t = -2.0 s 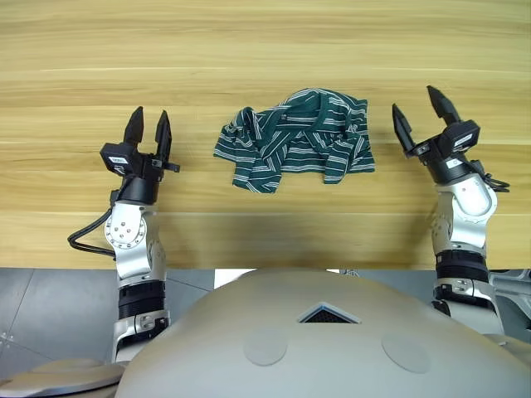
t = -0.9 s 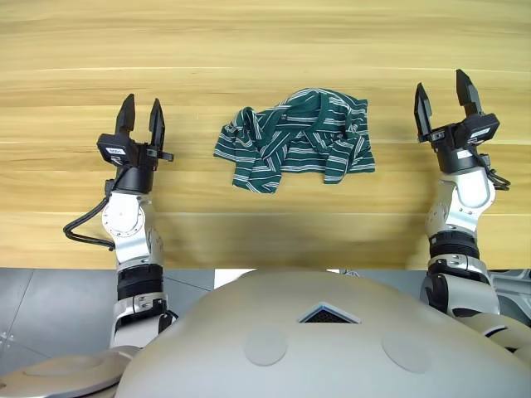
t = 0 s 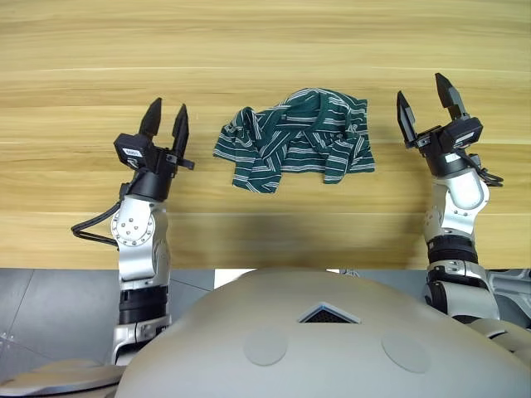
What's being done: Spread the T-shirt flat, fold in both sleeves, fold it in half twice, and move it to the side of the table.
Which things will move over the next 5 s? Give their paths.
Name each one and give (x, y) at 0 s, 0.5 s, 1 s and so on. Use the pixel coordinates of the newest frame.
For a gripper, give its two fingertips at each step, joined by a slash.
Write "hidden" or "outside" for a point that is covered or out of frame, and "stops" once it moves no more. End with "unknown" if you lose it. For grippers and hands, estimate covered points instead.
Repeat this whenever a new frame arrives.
green striped T-shirt: (295, 139) (295, 139) (295, 140) (295, 140) (295, 140) (295, 140) (295, 140) (294, 139) (298, 90) (287, 70) (269, 40)
left gripper: (160, 98)/(184, 104) (216, 104)/(247, 119) (218, 109)/(245, 121) (220, 114)/(242, 122) (223, 119)/(239, 124) (228, 124)/(234, 127) (227, 126)/(232, 129) (220, 129)/(225, 132) (159, 54)/(167, 57) outside outside
right gripper: (399, 91)/(436, 73) (383, 95)/(421, 74) (376, 95)/(413, 72) (369, 94)/(405, 70) (354, 111)/(385, 88) (334, 140)/(357, 120) (344, 133)/(357, 125) (350, 125)/(355, 121) (418, 57)/(424, 49) outside outside

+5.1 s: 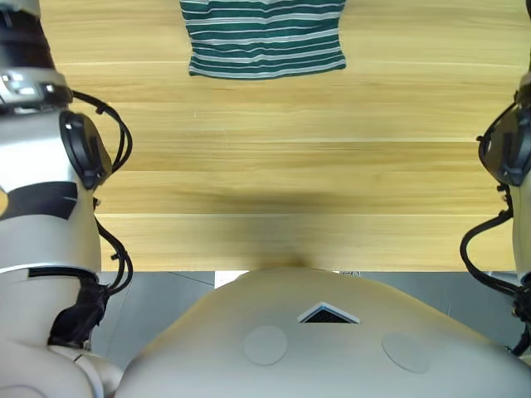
green striped T-shirt: (265, 29) (258, 14) (262, 42) (279, 86) (286, 122) (278, 146) (272, 162) (271, 163) (274, 159) (279, 152) (279, 150)
left gripper: outside outside outside outside (170, 152)/(171, 158) (172, 185)/(173, 191) (172, 217)/(176, 229) (149, 200)/(166, 227) (163, 139)/(187, 173) (208, 122)/(232, 147) (148, 109)/(183, 124)
right gripper: outside outside outside outside (429, 106)/(429, 93) (421, 157)/(422, 129) (383, 177)/(384, 141) (322, 128)/(327, 97) (310, 77)/(321, 52) (312, 89)/(318, 66) (291, 117)/(300, 91)

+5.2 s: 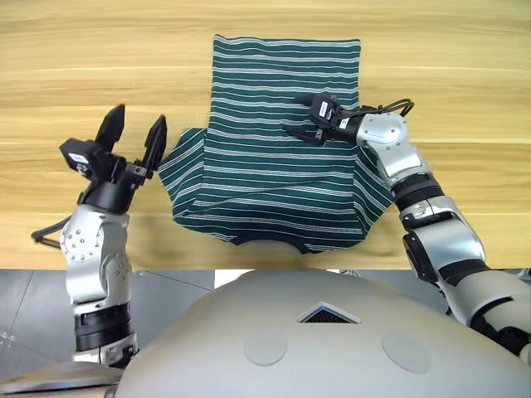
green striped T-shirt: (280, 149) (280, 144) (280, 142) (281, 141) (286, 140) (292, 139) (298, 139) (304, 132) stops
left gripper: (124, 104)/(163, 115) (144, 139)/(171, 142) (159, 153)/(175, 154) (169, 153)/(176, 154) (198, 150)/(207, 156) (232, 147)/(245, 159) (266, 144)/(284, 162) (254, 133)/(270, 151) (246, 131)/(259, 148) (246, 136)/(260, 154) (246, 140)/(259, 158)
right gripper: (282, 128)/(293, 100) (282, 124)/(292, 96) (282, 119)/(292, 90) (281, 112)/(291, 83) (291, 114)/(302, 86) (303, 118)/(316, 93) (315, 121)/(330, 99) (332, 100)/(350, 70) (368, 140)/(394, 116) (384, 169)/(409, 159) (385, 164)/(400, 158)

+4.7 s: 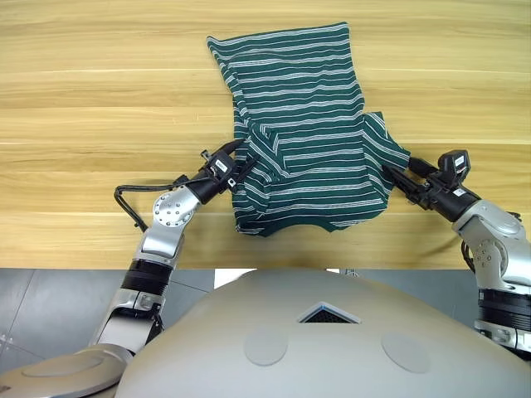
green striped T-shirt: (302, 130) (301, 130) (300, 130) (296, 132) (291, 131) (283, 129) (284, 129) (282, 129) (284, 125) (284, 125) (280, 129)
left gripper: (246, 138)/(260, 157) (246, 140)/(258, 160) (247, 141)/(260, 161) (253, 142)/(267, 160) (237, 139)/(251, 160) (180, 123)/(204, 148) (174, 185)/(187, 216) (216, 158)/(224, 192) (239, 167)/(241, 199) (245, 176)/(246, 196) (246, 193)/(247, 203)
right gripper: (382, 166)/(403, 159) (386, 162)/(398, 157) (379, 154)/(385, 148) (345, 169)/(351, 157) (345, 166)/(355, 135) (356, 186)/(361, 149) (350, 214)/(349, 171) (332, 199)/(331, 155) (325, 191)/(324, 173) (325, 187)/(324, 177) (339, 181)/(339, 171)

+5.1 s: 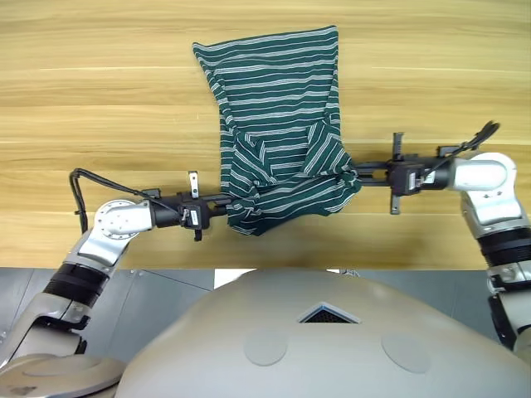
green striped T-shirt: (279, 130) (296, 140) (293, 110) (293, 94) (290, 89) (278, 83) (293, 103) (315, 130) (324, 141) stops
left gripper: (246, 197)/(246, 205) (239, 167)/(241, 176) (241, 98)/(243, 104) (236, 77)/(238, 83) (228, 55)/(235, 58) (189, 38)/(215, 27) (151, 23)/(188, 13) (116, 6)/(158, 4) (112, 2)/(161, 1) (131, 5)/(184, 3) (134, 20)/(187, 18)
right gripper: (343, 180)/(343, 169) (367, 174)/(366, 163) (349, 93)/(350, 82) (352, 60)/(358, 51) (340, 52)/(357, 27) (284, 102)/(292, 69) (305, 114)/(310, 77) (348, 112)/(352, 71) (339, 110)/(344, 72) (295, 108)/(304, 76) (319, 133)/(334, 104)

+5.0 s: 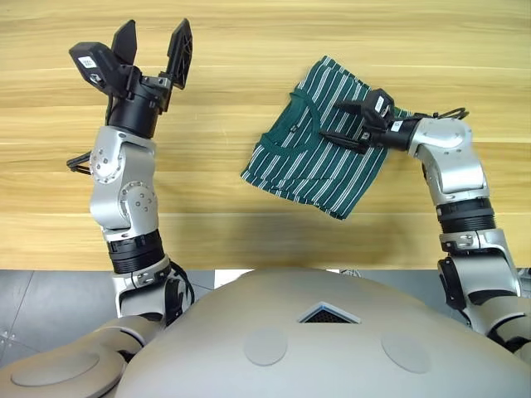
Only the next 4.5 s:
green striped T-shirt: (325, 141) (299, 134) (284, 154) (284, 155) (284, 155) (284, 155) (284, 155) (285, 152) (287, 144) (285, 143)
left gripper: (134, 20)/(187, 18) (147, 26)/(201, 30) (153, 25)/(212, 41) (174, 160)/(197, 209) (226, 162)/(229, 209) (233, 170)/(235, 203) (240, 179)/(241, 197) (241, 171)/(241, 180) (231, 138)/(231, 145) (233, 133)/(233, 139)
right gripper: (319, 133)/(334, 104) (292, 114)/(308, 88) (265, 129)/(277, 100) (382, 191)/(379, 148) (345, 201)/(338, 163) (339, 197)/(334, 169) (334, 192)/(329, 175) (334, 176)/(331, 166) (343, 143)/(341, 132) (334, 133)/(335, 119)

